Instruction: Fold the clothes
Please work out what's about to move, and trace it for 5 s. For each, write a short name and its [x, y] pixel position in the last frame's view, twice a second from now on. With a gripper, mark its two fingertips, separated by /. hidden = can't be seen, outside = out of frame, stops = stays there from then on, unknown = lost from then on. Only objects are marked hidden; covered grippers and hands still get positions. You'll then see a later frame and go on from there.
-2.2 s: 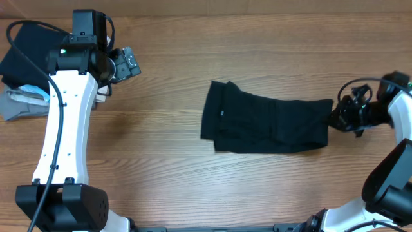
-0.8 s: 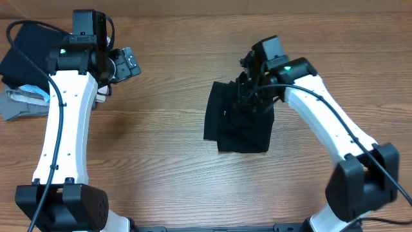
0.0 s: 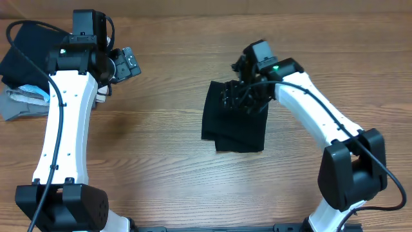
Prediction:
robot's left gripper: [98, 82]/[131, 67] [98, 82]/[131, 67] [98, 82]/[131, 67] [98, 82]/[131, 67] [98, 82]/[131, 67] [98, 82]/[131, 67] [98, 82]/[131, 67] [100, 73]/[132, 58] [183, 93]/[215, 90] [205, 123]/[235, 121] [205, 124]/[234, 115]
robot's right gripper: [219, 105]/[235, 107] [217, 120]/[217, 120] [218, 135]/[218, 135] [212, 100]/[212, 100] [231, 88]/[232, 89] [234, 91]/[238, 92] [303, 63]/[326, 79] [337, 75]/[357, 98] stops

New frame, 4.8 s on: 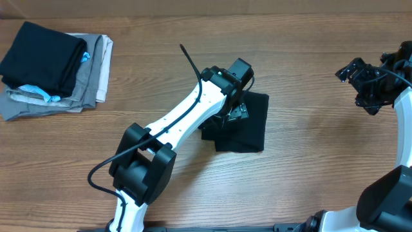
black garment: [235, 117] [235, 117] [235, 117] [233, 119] [232, 121] [223, 109] [185, 67] [113, 28] [50, 32] [30, 36] [36, 43]
robot's left gripper: [206, 124]/[236, 116] [202, 132]/[230, 123] [202, 135]/[229, 126] [207, 135]/[226, 129] [217, 132]/[219, 132] [205, 111]/[207, 112] [179, 65]/[181, 65] [90, 13]/[93, 12] [1, 15]/[3, 13] outside [16, 23]/[18, 21]

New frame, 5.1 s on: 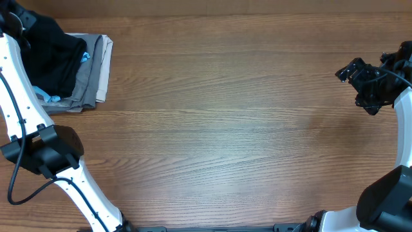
black garment: [37, 45] [44, 52] [42, 57] [42, 57] [40, 57] [36, 60] stops
robot's left gripper: [17, 26]/[19, 24] [14, 58]/[34, 33] [8, 60]/[13, 53] [34, 50]/[40, 43] [40, 65]/[42, 63] [27, 59]/[29, 54] [23, 44]/[25, 37] [95, 38]/[105, 32] [100, 51]/[133, 37] stops

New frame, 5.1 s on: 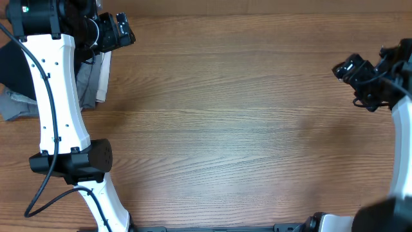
robot's right gripper: [333, 69]/[356, 90] [305, 91]/[340, 91] [334, 202]/[371, 182] [332, 204]/[368, 190] [324, 158]/[359, 148] [308, 127]/[340, 121] [298, 128]/[329, 123] [287, 134]/[321, 128] stops

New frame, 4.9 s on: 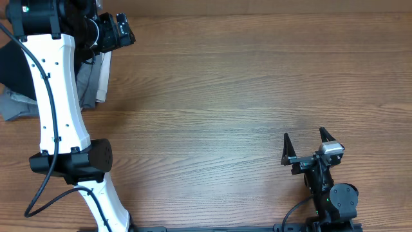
robot's left gripper: [100, 51]/[133, 38] [100, 51]/[133, 38] [79, 48]/[119, 34] [28, 136]/[88, 134] [63, 179]/[111, 174] [93, 147]/[127, 140] [102, 134]/[132, 128] [98, 139]/[126, 129] [101, 140]/[133, 133] [105, 138]/[139, 135] [105, 138]/[140, 136]

